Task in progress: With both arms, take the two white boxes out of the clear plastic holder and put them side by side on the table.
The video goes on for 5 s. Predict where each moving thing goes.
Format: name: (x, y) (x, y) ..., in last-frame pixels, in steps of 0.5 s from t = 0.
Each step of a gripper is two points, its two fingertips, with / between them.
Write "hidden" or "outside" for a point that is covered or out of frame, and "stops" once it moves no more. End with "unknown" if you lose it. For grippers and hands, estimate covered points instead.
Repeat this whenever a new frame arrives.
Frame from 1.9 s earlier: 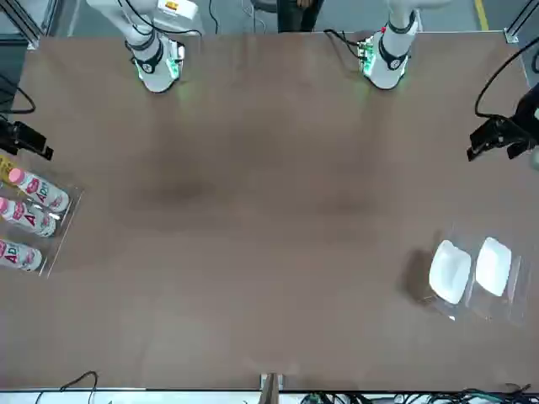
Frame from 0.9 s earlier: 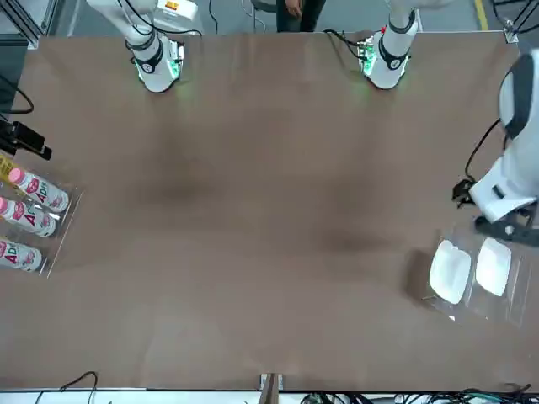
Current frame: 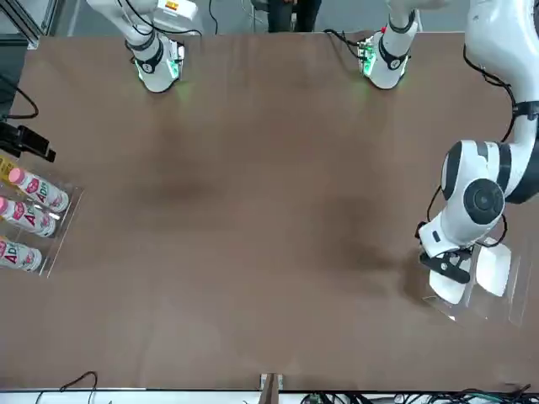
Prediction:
wide white box: (450, 271) (450, 271) (450, 271) (434, 266) (408, 257) (351, 230) (291, 200) (263, 193) (247, 197) (238, 199) (239, 199)
left gripper: (56, 154)/(52, 162) (69, 165)/(66, 172) (83, 176)/(80, 183) (94, 183)/(91, 191) (103, 188)/(100, 196) (113, 197)/(109, 204) (122, 200)/(119, 207) stops
right gripper: (448, 268)/(462, 263) (448, 268)/(462, 264) (447, 268)/(462, 264) (430, 261)/(445, 256) (402, 249)/(417, 243) (344, 220)/(359, 214) (281, 188)/(295, 183) (254, 179)/(266, 176) (241, 183)/(253, 180) (236, 185)/(250, 183) (266, 189)/(285, 184)

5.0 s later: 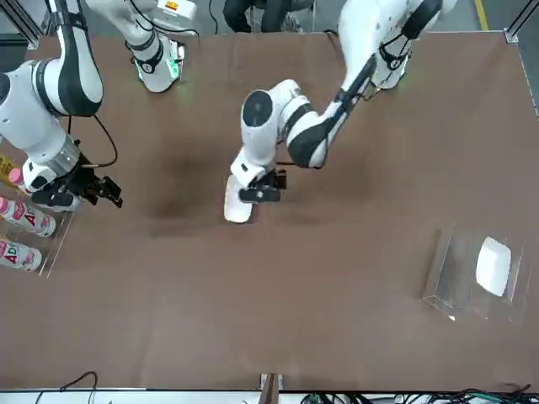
narrower white box: (494, 266) (494, 266) (494, 266) (494, 266) (493, 266) (493, 268) (493, 270) (484, 267) (462, 258) (439, 249) (406, 238)
left gripper: (122, 200)/(119, 207) (126, 201)/(123, 207) (131, 201)/(128, 208) (134, 201)/(131, 208) (145, 199)/(142, 206) (190, 188)/(187, 195) (240, 179)/(236, 186) (242, 184)/(239, 194) (242, 184)/(238, 197) (242, 184)/(237, 199) (241, 189)/(235, 204)
right gripper: (266, 189)/(285, 184) (336, 211)/(353, 207) (407, 233)/(421, 229) (463, 248)/(477, 244) (486, 255)/(500, 250) (489, 261)/(502, 256) (492, 265)/(505, 260) (484, 263)/(497, 258) (460, 256)/(473, 252) (436, 249)/(449, 246) (400, 238)/(414, 235)

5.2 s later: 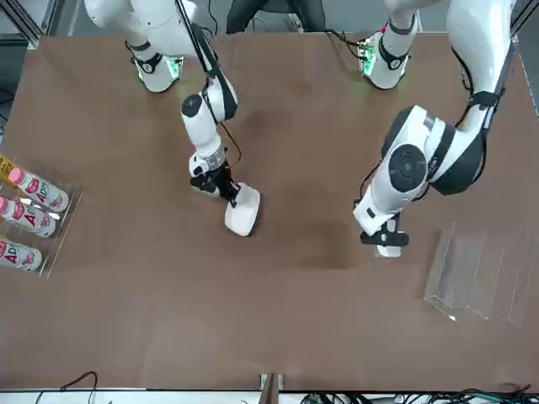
wide white box: (243, 210) (221, 230) (195, 247) (179, 279) (178, 295) (184, 302) (184, 306) (184, 311) (187, 311) (191, 309) (195, 307)
narrower white box: (389, 233) (365, 224) (332, 221) (284, 210) (268, 206) (263, 209) stops
left gripper: (239, 192)/(233, 206) (216, 215)/(212, 224) (192, 235)/(187, 241) (181, 262)/(173, 265) (182, 278)/(172, 282) (188, 287)/(178, 291) (189, 294)/(180, 297) (189, 299)/(180, 303) (192, 298)/(184, 302) (196, 297)/(188, 301) (200, 295)/(192, 299)
right gripper: (383, 232)/(397, 230) (358, 221)/(371, 219) (325, 218)/(339, 215) (277, 199)/(290, 195) (263, 193)/(276, 190) (264, 200)/(277, 196) (296, 224)/(312, 219) (374, 253)/(392, 248) (411, 234)/(423, 228) (438, 204)/(443, 195) (465, 173)/(463, 163)

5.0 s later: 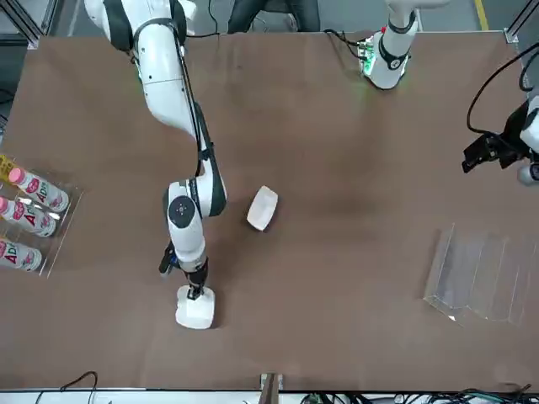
left gripper: (200, 295)/(192, 299) (199, 297)/(190, 300) (197, 298)/(189, 301) (197, 293)/(190, 295) (227, 267)/(221, 271) (248, 243)/(243, 251) (264, 217)/(259, 226) (267, 205)/(262, 214) (267, 199)/(262, 210) (264, 199)/(259, 211) (262, 200)/(255, 211)

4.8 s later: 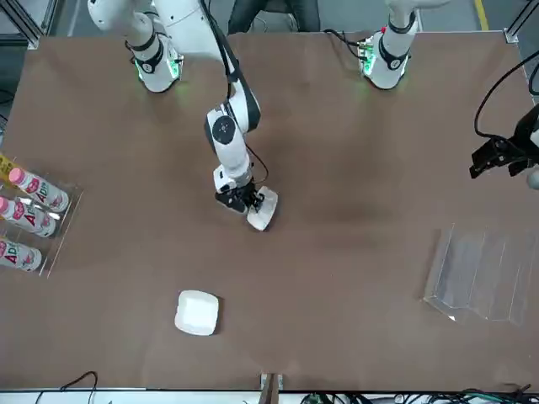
narrower white box: (263, 208) (261, 209) (250, 218) (200, 243) (161, 259) (140, 277) (136, 295) (143, 304) (148, 306) stops
left gripper: (263, 199)/(257, 211) (260, 202)/(253, 212) (247, 211)/(241, 218) (197, 234)/(187, 239) (159, 247)/(146, 253) (139, 263)/(126, 268) (137, 280)/(124, 284) (144, 290)/(131, 293) (149, 292)/(137, 294) stops

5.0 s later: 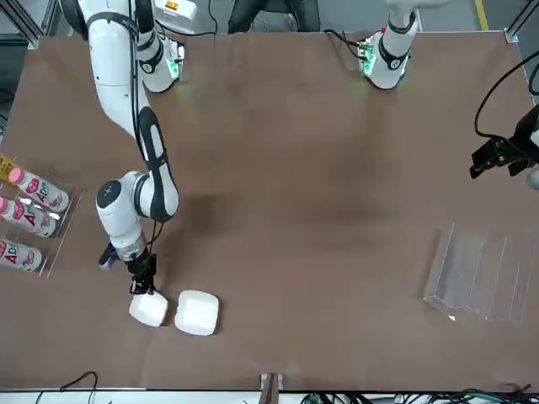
left gripper: (152, 292)/(141, 294) (152, 293)/(141, 294) (158, 291)/(140, 292) (161, 281)/(142, 291) (161, 268)/(144, 287) (155, 269)/(144, 279) (145, 249)/(141, 256) (119, 219)/(116, 226) (85, 186)/(83, 195) (66, 157)/(63, 166) (61, 142)/(58, 150)
right gripper: (472, 178)/(469, 168) (472, 178)/(469, 168) (476, 178)/(473, 169) (479, 178)/(477, 169) (482, 180)/(479, 171) stops

